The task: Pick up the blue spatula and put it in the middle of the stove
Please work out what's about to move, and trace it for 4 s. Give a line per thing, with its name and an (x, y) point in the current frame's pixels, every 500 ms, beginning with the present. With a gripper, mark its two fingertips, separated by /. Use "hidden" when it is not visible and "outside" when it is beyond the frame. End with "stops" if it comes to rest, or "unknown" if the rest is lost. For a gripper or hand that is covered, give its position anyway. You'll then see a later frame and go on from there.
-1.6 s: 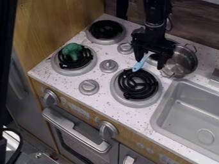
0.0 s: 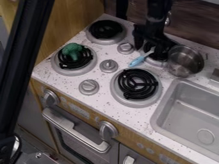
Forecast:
blue-handled spatula: (143, 57) (143, 57) (143, 57) (140, 56) (141, 46) (130, 39) (111, 35) (111, 48) (112, 51)
black robot gripper: (138, 49)/(158, 58) (137, 51)/(155, 60) (132, 59)/(148, 66) (132, 61)/(142, 65) (135, 50)/(143, 54) (124, 43)/(131, 47) (103, 39)/(111, 43) (98, 46)/(112, 51) (100, 37)/(117, 46)

